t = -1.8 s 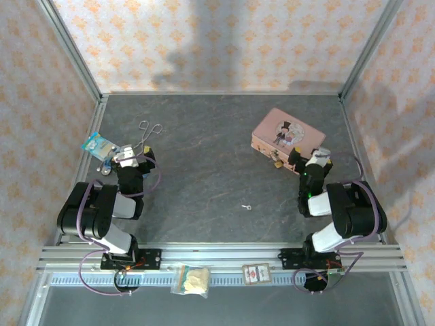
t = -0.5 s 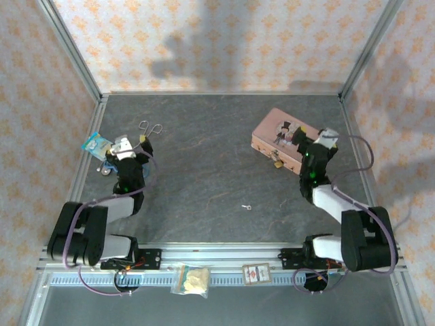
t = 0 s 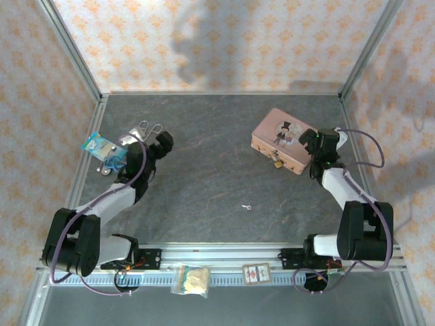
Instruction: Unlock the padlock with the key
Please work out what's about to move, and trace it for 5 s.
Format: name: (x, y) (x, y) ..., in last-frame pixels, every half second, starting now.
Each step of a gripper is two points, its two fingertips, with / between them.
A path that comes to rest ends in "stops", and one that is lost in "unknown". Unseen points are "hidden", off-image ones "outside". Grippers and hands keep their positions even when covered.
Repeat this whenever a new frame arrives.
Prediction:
pink tin case: (287, 141) (279, 136) (227, 132) (220, 131) stops
brass padlock: (277, 161) (271, 158) (230, 155) (224, 156) stops
small silver key: (247, 207) (247, 207) (247, 207) (247, 207) (247, 207) hidden hidden hidden (220, 167) (217, 164) (217, 158)
robot's left gripper: (148, 144)/(165, 133) (167, 151)/(182, 141) (167, 151)/(181, 140) (172, 155)/(187, 145) (183, 153)/(197, 144) (184, 152)/(198, 143) (183, 152)/(197, 142) (193, 155)/(204, 145) (207, 163)/(212, 153) (211, 158)/(212, 154) (212, 156)/(212, 156)
robot's right gripper: (310, 135)/(327, 151) (293, 139)/(309, 148) (244, 130)/(259, 130) (239, 123)/(259, 122) (239, 178)/(251, 176) (242, 207)/(251, 205) (248, 206)/(250, 206) (239, 182)/(239, 182) (224, 167)/(224, 167) (220, 162)/(220, 162) (216, 159)/(222, 160)

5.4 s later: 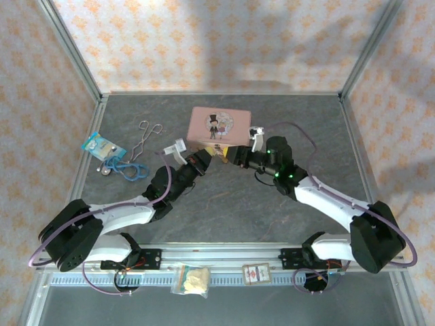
small silver key: (220, 151) (218, 151) (218, 152) (219, 153) (225, 155) (237, 156) (245, 159) (245, 161) (242, 165) stops
robot's left gripper: (211, 148)/(211, 148) (215, 148)/(215, 148) (217, 148)/(217, 148) (215, 148)/(219, 149) (192, 153)/(201, 147) (218, 166)/(226, 160) (220, 159)/(227, 154) (224, 152)/(226, 151) (218, 163)/(222, 162) (208, 165)/(221, 162) (212, 161)/(222, 159)
robot's right gripper: (225, 150)/(230, 150) (220, 154)/(222, 152) (219, 155)/(220, 154) (220, 155)/(220, 155) (227, 156)/(227, 156) (242, 156)/(242, 156) (247, 158)/(247, 158) (249, 163)/(249, 163) (245, 169)/(245, 169) stops

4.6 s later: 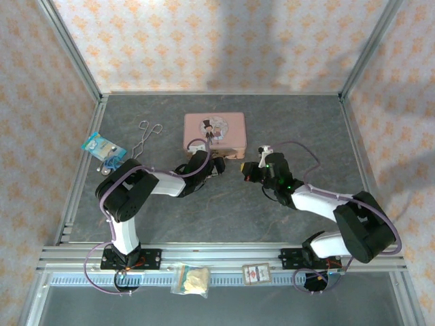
small silver key: (241, 163) (242, 163) (242, 163) (238, 170) (233, 170) (231, 169) (231, 168) (230, 167) stops
robot's left gripper: (209, 164)/(221, 161) (212, 161)/(221, 159) (224, 160)/(225, 160) (225, 158)/(226, 157) (228, 155)/(229, 154) (227, 154)/(228, 153) stops
robot's right gripper: (243, 165)/(243, 165) (244, 166)/(244, 166) (244, 165)/(244, 165) (241, 174)/(241, 174) (234, 172)/(234, 172) (233, 171)/(233, 171) (233, 170)/(233, 170) (233, 170)/(233, 170) (232, 168)/(232, 168) (233, 166)/(233, 166) (233, 164)/(233, 164)

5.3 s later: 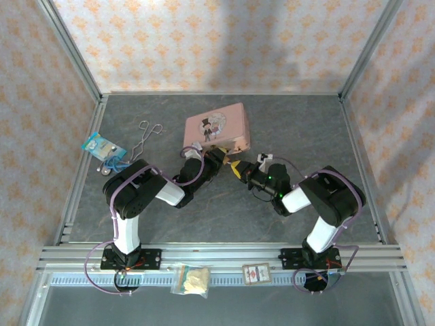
pink tin case: (217, 130) (218, 134) (218, 137) (219, 140) (219, 138) (221, 138) (222, 138) (221, 138) (219, 140) stops
brass padlock: (224, 158) (224, 159) (224, 160) (224, 161) (223, 162) (223, 162) (223, 162) (222, 163) (221, 165) (220, 167) (220, 170)
small silver key: (230, 163) (229, 164) (229, 165) (229, 166) (229, 169) (229, 169) (228, 170) (227, 170) (226, 172) (226, 174) (224, 177)
robot's left gripper: (225, 151)/(225, 150) (226, 155)/(226, 154) (227, 156)/(227, 154) (227, 158)/(228, 157) (226, 156)/(227, 155) (226, 156)/(227, 155) (227, 157)/(228, 156) (226, 158)/(227, 157) (225, 158)/(225, 157) (224, 157)/(225, 157) (222, 162)/(223, 162)
robot's right gripper: (232, 164)/(232, 165) (232, 169)/(232, 169) (230, 168)/(230, 168) (230, 164)/(232, 170) (233, 166)/(239, 168) (234, 168)/(240, 166) (228, 174)/(234, 172) (229, 172)/(230, 171) (227, 173)/(227, 173) (225, 172)/(228, 172) (235, 157)/(243, 158)

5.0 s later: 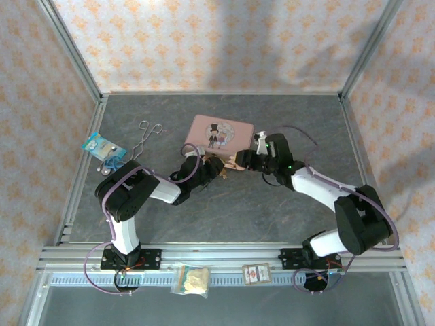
robot's left gripper: (222, 163)/(223, 162) (220, 167)/(222, 165) (205, 165)/(213, 157) (186, 157)/(193, 148) (183, 160)/(190, 151) (182, 163)/(189, 153) (182, 162)/(189, 152) (183, 161)/(189, 152) (188, 163)/(194, 155) (200, 158)/(203, 154) (208, 159)/(211, 156)
robot's right gripper: (236, 157)/(243, 159) (238, 158)/(246, 159) (234, 163)/(244, 163) (208, 172)/(221, 169) (212, 177)/(224, 173) (216, 174)/(224, 172) (218, 173)/(225, 171) (224, 170)/(226, 169) (222, 169)/(223, 168) (219, 168)/(220, 167) (217, 169)/(218, 168)

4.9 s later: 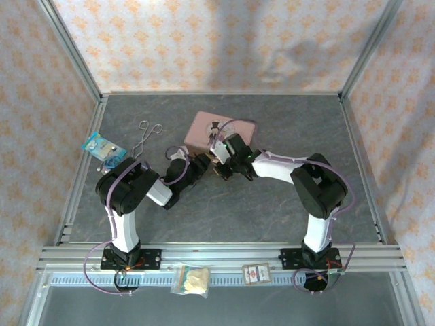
brass padlock: (217, 166) (219, 166) (220, 165) (220, 165) (221, 168) (220, 166) (216, 166) (207, 163) (200, 168) (207, 175) (217, 192)
small silver key: hidden hidden hidden hidden (226, 176) (226, 174) (222, 172) (214, 167) (208, 173) (213, 182) (220, 202)
robot's left gripper: (207, 160)/(210, 156) (212, 157)/(213, 156) (213, 157)/(214, 155) (214, 155)/(214, 155) (215, 156)/(215, 156) (213, 155)/(213, 155) (206, 156)/(206, 156) (196, 155)/(196, 155) (190, 159)/(190, 159) (200, 162)/(200, 162) (220, 182)/(220, 182)
robot's right gripper: (217, 168)/(218, 167) (219, 170)/(220, 169) (219, 170)/(219, 170) (218, 170)/(220, 169) (219, 159)/(229, 153) (242, 141)/(259, 144) (243, 143)/(257, 150) (243, 142)/(256, 150) (243, 139)/(257, 146) (243, 128)/(266, 134) (268, 141)/(290, 149)

